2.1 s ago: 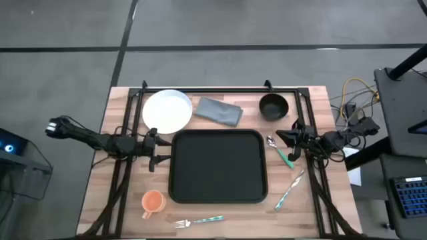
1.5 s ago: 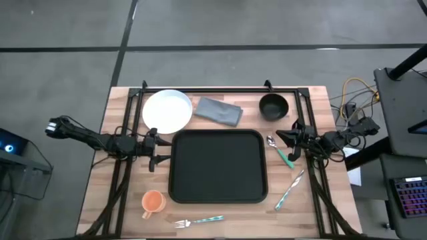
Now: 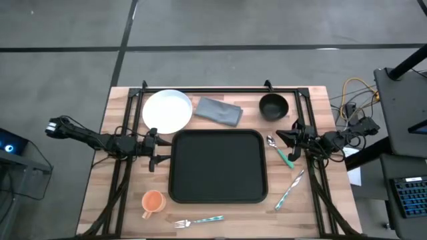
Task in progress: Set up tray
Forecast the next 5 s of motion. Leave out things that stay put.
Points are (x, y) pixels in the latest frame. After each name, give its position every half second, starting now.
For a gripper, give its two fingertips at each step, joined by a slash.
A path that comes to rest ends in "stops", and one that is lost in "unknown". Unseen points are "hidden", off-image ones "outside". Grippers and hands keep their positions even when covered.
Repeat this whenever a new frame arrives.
robot's left gripper: (174, 147)/(174, 157) (174, 147)/(174, 157) (174, 143)/(175, 153) (176, 136)/(178, 146) (171, 141)/(178, 150) (164, 165)/(171, 174) (157, 171)/(165, 179) (144, 184)/(150, 193) (146, 191)/(152, 199) (141, 201)/(150, 207) (141, 199)/(151, 203)
robot's right gripper: (276, 131)/(276, 131) (276, 131)/(276, 131) (276, 131)/(276, 131) (276, 131)/(276, 131) (273, 135)/(273, 135) (271, 137)/(272, 136) (274, 135)/(276, 127) (271, 139)/(274, 127) stops

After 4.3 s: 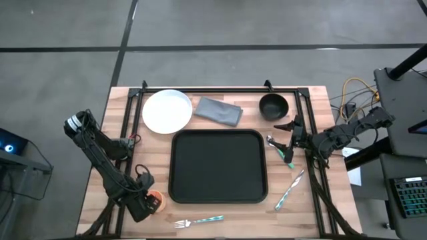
orange mug: (153, 203) hidden hidden hidden hidden hidden (186, 160) (175, 147) (183, 139) stops
robot's left gripper: (140, 197)/(149, 203) (142, 200)/(151, 205) (139, 194)/(149, 198) (145, 193)/(152, 196) (149, 195)/(149, 195) (154, 177)/(154, 177) (179, 149)/(179, 149) (169, 139)/(169, 139) (178, 130)/(178, 130) (182, 132)/(182, 132) (182, 129)/(182, 129)
robot's right gripper: (269, 140)/(273, 127) (269, 141)/(273, 128) (269, 141)/(273, 128) (269, 141)/(273, 129) (270, 141)/(273, 129) (269, 146)/(271, 135) (269, 151)/(270, 140) (267, 153)/(268, 142) stops

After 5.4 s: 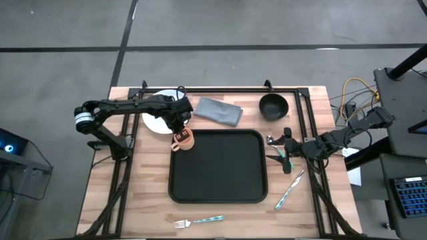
robot's left gripper: (180, 130)/(181, 131) (180, 129)/(181, 131) (168, 124)/(169, 126) (161, 133)/(162, 135) (161, 121)/(163, 129) (159, 126)/(162, 134) (161, 127)/(163, 134) (165, 129)/(166, 136) (165, 131)/(167, 139) (168, 130)/(170, 137) (169, 132)/(170, 133)

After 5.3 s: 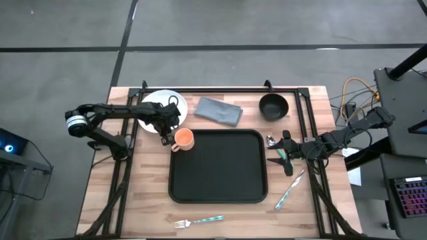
white plate: (163, 111) (167, 107) (179, 106) (208, 122) (215, 142) (218, 155) (217, 160) (219, 163) stops
robot's left gripper: (168, 132)/(168, 132) (168, 127)/(169, 127) (180, 124)/(180, 124) (208, 149)/(208, 149) (213, 170)/(213, 170) (216, 180)/(216, 180) (214, 185)/(214, 185) (218, 191)/(218, 191) (216, 191)/(216, 191) (217, 191)/(217, 193) (218, 188)/(217, 193)
robot's right gripper: (267, 159)/(267, 149) (266, 158)/(266, 149) (266, 158)/(266, 149) (266, 157)/(266, 148) (266, 152)/(267, 142) stops

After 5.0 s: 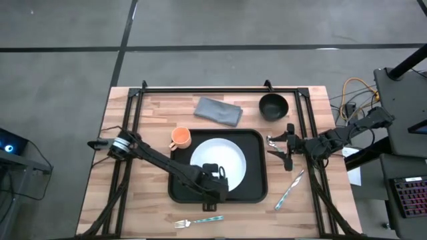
black bowl: (274, 107) (274, 107) (274, 107) (274, 107) (274, 107) (274, 107) (273, 108) (264, 115) (234, 141) (218, 158) (217, 163)
robot's left gripper: (218, 188)/(217, 193) (207, 151)/(207, 157) (186, 135)/(187, 140) (184, 136)/(185, 141) (183, 138)/(183, 143) (183, 139)/(184, 144) (183, 139)/(184, 144) (183, 139)/(183, 144) (183, 138)/(183, 143) (181, 133)/(182, 137) (181, 133)/(182, 138)
robot's right gripper: (267, 150)/(269, 140) (273, 122)/(279, 114) (261, 100)/(270, 95) (257, 107)/(266, 104) (260, 118)/(268, 113) (263, 119)/(267, 116) (264, 118)/(264, 118) (256, 126)/(256, 125) (230, 159)/(230, 159) (218, 175)/(218, 175) (218, 180)/(218, 180)

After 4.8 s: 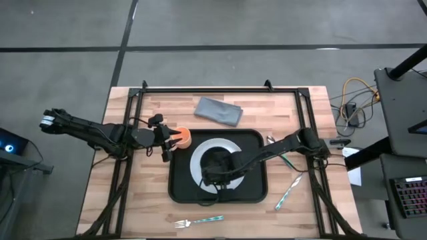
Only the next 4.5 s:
robot's left gripper: (181, 133)/(182, 138) (181, 135)/(183, 140) (182, 136)/(183, 141) (181, 119)/(183, 124) (185, 93)/(189, 95) (192, 101)/(195, 102) (195, 103)/(198, 104) (191, 105)/(195, 105) (191, 108)/(199, 109) (194, 112)/(203, 111)
robot's right gripper: (218, 179)/(218, 179) (219, 181)/(219, 180) (216, 178)/(215, 172) (213, 126)/(215, 117) (221, 96)/(225, 88) (224, 90)/(229, 81) (227, 85)/(232, 76) (228, 85)/(232, 75) (228, 83)/(232, 74) (230, 81)/(234, 72)

